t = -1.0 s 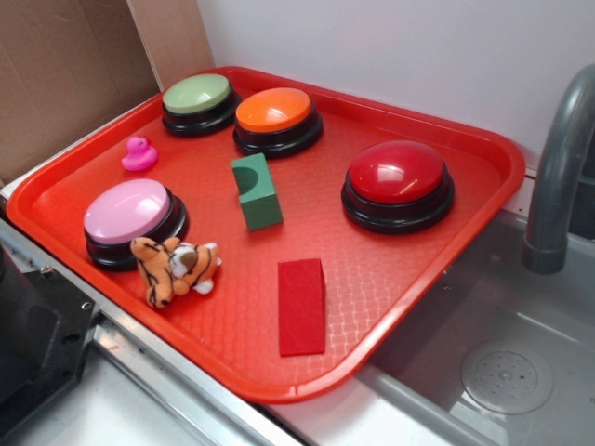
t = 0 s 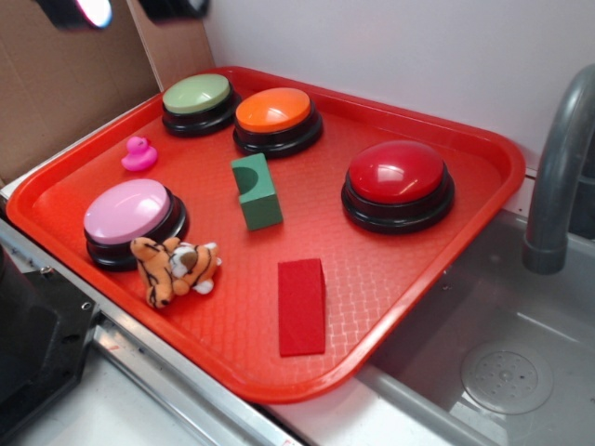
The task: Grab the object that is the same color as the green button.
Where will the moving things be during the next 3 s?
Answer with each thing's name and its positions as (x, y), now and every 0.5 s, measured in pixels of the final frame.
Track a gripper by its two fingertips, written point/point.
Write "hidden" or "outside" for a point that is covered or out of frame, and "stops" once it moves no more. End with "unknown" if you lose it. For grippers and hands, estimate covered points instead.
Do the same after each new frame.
green wooden arch block: (257, 192) (257, 192) (257, 192) (261, 195) (258, 200) (247, 165) (241, 144)
robot's right gripper: (112, 35)/(188, 26) (170, 120)/(253, 113) (196, 166)/(271, 160) (224, 190)/(292, 181) (233, 208)/(291, 198) (232, 208)/(277, 202) (235, 99)/(281, 98)

